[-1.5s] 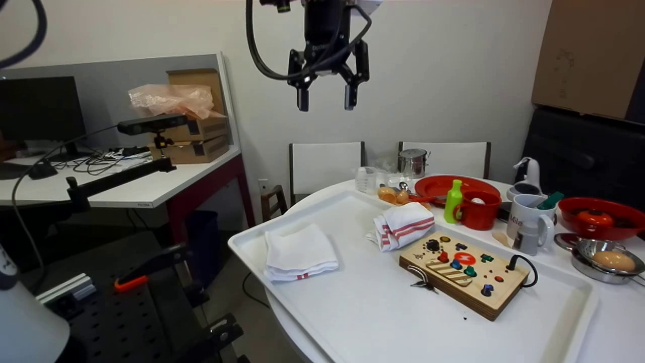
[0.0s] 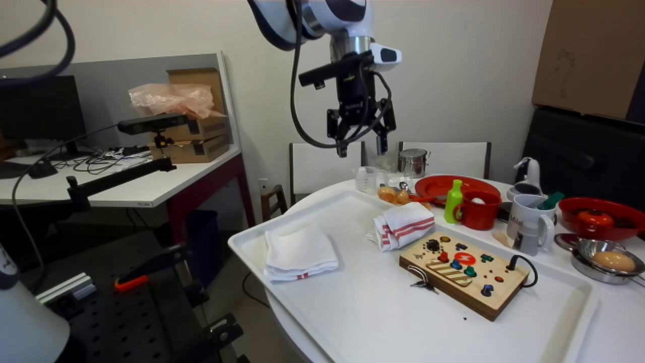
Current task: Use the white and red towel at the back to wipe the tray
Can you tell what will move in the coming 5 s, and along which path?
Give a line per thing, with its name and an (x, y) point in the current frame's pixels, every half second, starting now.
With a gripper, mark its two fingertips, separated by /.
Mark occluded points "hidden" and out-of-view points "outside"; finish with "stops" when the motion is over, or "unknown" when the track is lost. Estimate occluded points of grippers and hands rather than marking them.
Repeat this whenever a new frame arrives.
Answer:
white towel with red stripes: (403, 226) (403, 226) (403, 226) (403, 226) (403, 226) (403, 226) (403, 226) (402, 227) (398, 226) (392, 225) (389, 226)
gripper: (382, 155)/(346, 158) (401, 180)/(369, 181) (402, 193)/(371, 192) (405, 199)/(374, 197) (403, 218)/(374, 212) (408, 215)/(379, 208) (408, 226)/(379, 219) (409, 231)/(380, 225) (402, 235)/(383, 230) (389, 234)/(385, 233) (384, 237)/(384, 237)

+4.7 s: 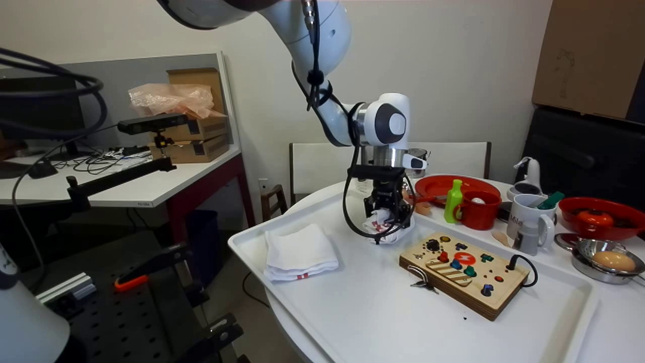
white towel with red stripes: (390, 225) (388, 226) (385, 229) (375, 239) (371, 233) (367, 226) (357, 221) (347, 214) (335, 208) (342, 212) (359, 221)
gripper: (386, 236)/(384, 236) (384, 237)/(384, 237) (381, 240)/(381, 240) (371, 250)/(371, 250) (365, 254)/(365, 254) (365, 236)/(365, 236) (355, 229)/(355, 229) (346, 222)/(346, 222) (332, 216)/(332, 216) (341, 223)/(341, 223) (357, 230)/(357, 230)

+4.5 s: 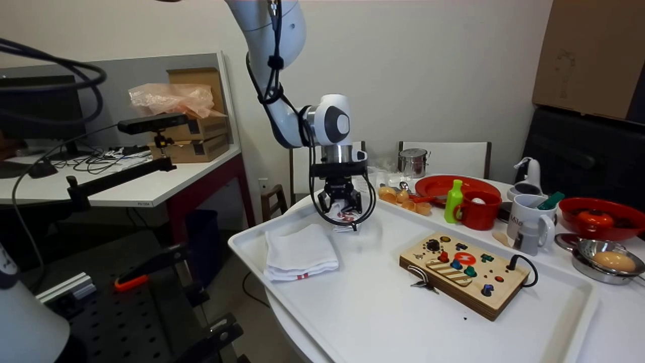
white towel with red stripes: (343, 213) (360, 221) (367, 225) (373, 229) (362, 223) (348, 216) (345, 213) (367, 225) (374, 232) (374, 241) (370, 253)
gripper: (342, 223)/(342, 223) (358, 231)/(358, 231) (376, 243)/(376, 243) (372, 240)/(372, 240) (352, 226)/(352, 226) (335, 219)/(335, 219) (343, 223)/(343, 223) (367, 235)/(367, 235) (372, 240)/(372, 240) (373, 251)/(373, 251) (365, 263)/(365, 263)

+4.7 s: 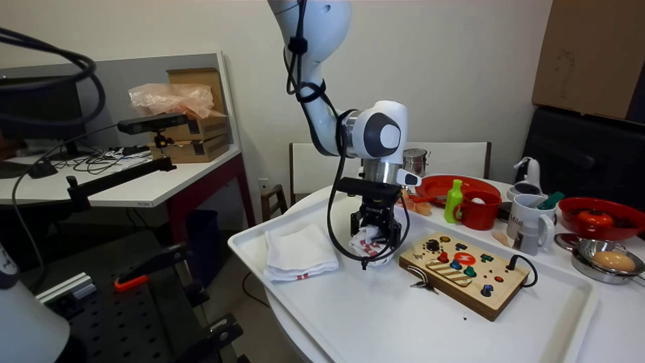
white towel with red stripes: (374, 245) (368, 256) (363, 268) (367, 274) (367, 271) (362, 253) (355, 238) (353, 220) (350, 215) (348, 213) (346, 211)
gripper: (371, 255)/(371, 255) (361, 266)/(361, 266) (355, 278)/(355, 278) (359, 286)/(359, 286) (360, 282)/(360, 282) (356, 262)/(356, 262) (350, 247)/(350, 247) (352, 229)/(352, 229) (347, 224)/(347, 224) (339, 213)/(339, 213) (339, 219)/(339, 219)

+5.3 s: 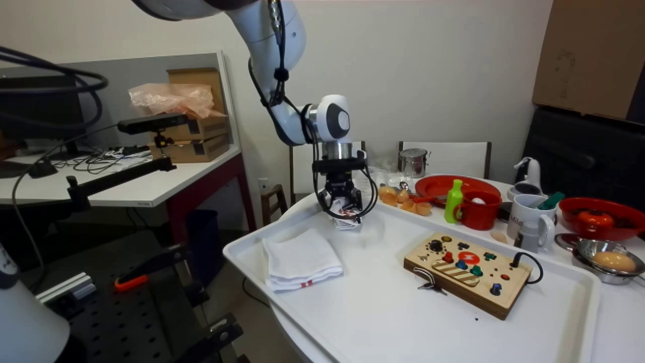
white towel with red stripes: (347, 211) (361, 219) (381, 229) (388, 233) (367, 222) (348, 213) (344, 208) (345, 207) (348, 207) (353, 208) (354, 208)
gripper: (343, 222)/(343, 222) (357, 228)/(357, 228) (383, 243)/(383, 243) (388, 245)/(388, 245) (363, 230)/(363, 230) (341, 224)/(341, 224) (340, 219)/(340, 219) (342, 219)/(342, 219) (349, 216)/(343, 216) (360, 212)/(339, 209) (365, 201)/(341, 197)

